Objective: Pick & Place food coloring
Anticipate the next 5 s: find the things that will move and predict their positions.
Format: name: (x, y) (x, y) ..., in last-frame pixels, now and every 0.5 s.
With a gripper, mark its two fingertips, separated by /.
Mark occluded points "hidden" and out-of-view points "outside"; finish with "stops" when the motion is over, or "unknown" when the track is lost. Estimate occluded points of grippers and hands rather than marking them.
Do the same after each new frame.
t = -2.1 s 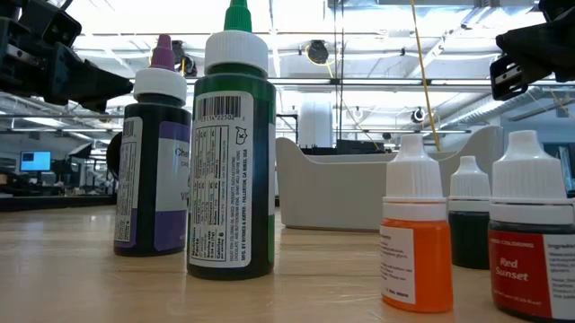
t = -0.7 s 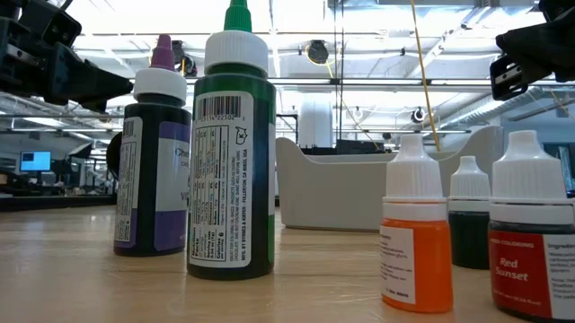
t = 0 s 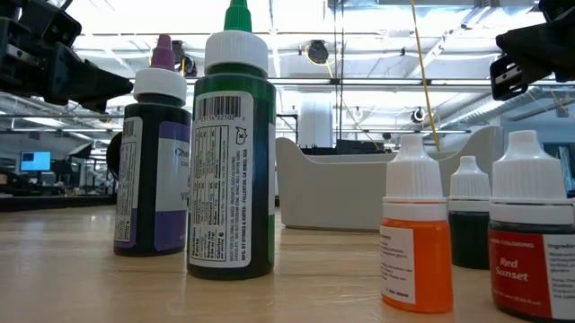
robot's left gripper: (135, 89)/(130, 86) (135, 89)/(130, 86) (135, 89)/(130, 86) (135, 89)/(130, 86) (135, 88)/(130, 85) (136, 51)/(131, 45) (149, 18)/(144, 12) outside (47, 16)/outside outside (17, 30)/outside
robot's right gripper: (501, 63)/(501, 63) (501, 63)/(501, 63) (501, 63)/(501, 63) (501, 63)/(501, 63) (500, 47)/(500, 47) stops

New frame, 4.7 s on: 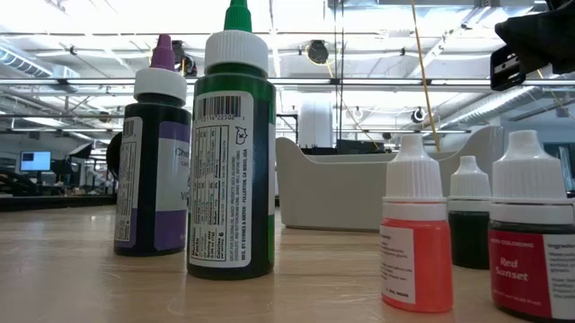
blue food coloring bottle: hidden hidden hidden hidden hidden hidden (149, 1) (239, 4) (309, 28) (332, 96) (335, 152)
robot's left gripper: outside (1, 44)/outside outside (2, 98)/outside outside outside outside outside outside (342, 82)/(346, 75) (342, 138)/(346, 135)

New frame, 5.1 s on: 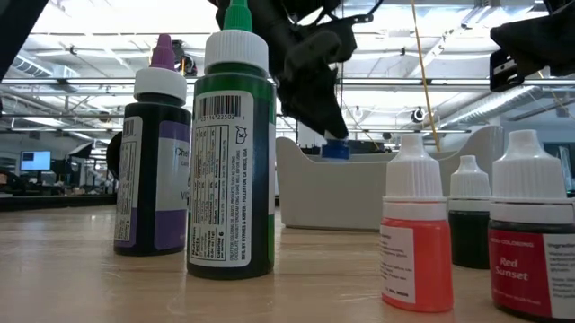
blue food coloring bottle: (335, 161) (335, 171) (337, 172) (336, 172) (332, 172) stops
robot's left gripper: (340, 144)/(345, 142) (339, 154)/(344, 153) (336, 161)/(342, 159) (318, 121)/(327, 112) (268, 110)/(268, 106) (242, 158)/(242, 158) (272, 155)/(272, 155) (274, 178)/(274, 178) (279, 175)/(279, 175) (283, 173)/(283, 172) (277, 176)/(278, 175)
robot's right gripper: (494, 56)/(494, 56) (495, 55)/(495, 55) (495, 55)/(495, 55) (495, 57)/(495, 57) (492, 77)/(492, 77) (526, 139)/(526, 139) (508, 147)/(508, 147) (475, 158)/(475, 158) (443, 165)/(443, 165) (427, 165)/(427, 165) (475, 147)/(475, 147)

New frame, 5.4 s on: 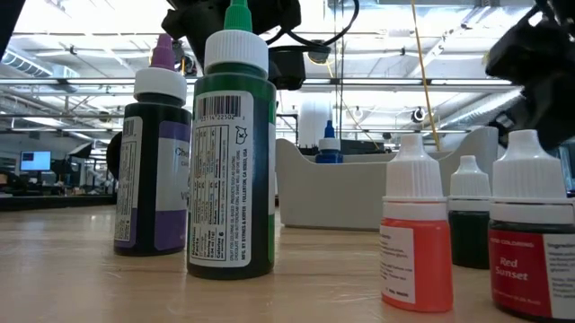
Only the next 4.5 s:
blue food coloring bottle: (329, 172) (321, 172) (311, 172) (311, 172) (317, 173) stops
robot's left gripper: (279, 175)/(279, 175) (282, 173)/(282, 173) (282, 171)/(282, 171) (280, 173)/(281, 172) (272, 176)/(273, 176) (217, 89)/(217, 88) (136, 11)/(135, 10) outside outside outside
robot's right gripper: (520, 157)/(520, 157) (469, 186)/(469, 186) (431, 183)/(431, 183) (443, 189)/(443, 189) (459, 209)/(459, 209) (458, 185)/(458, 185) (483, 125)/(483, 125) (490, 41)/(490, 41) (480, 40)/(480, 40) (480, 40)/(480, 40)

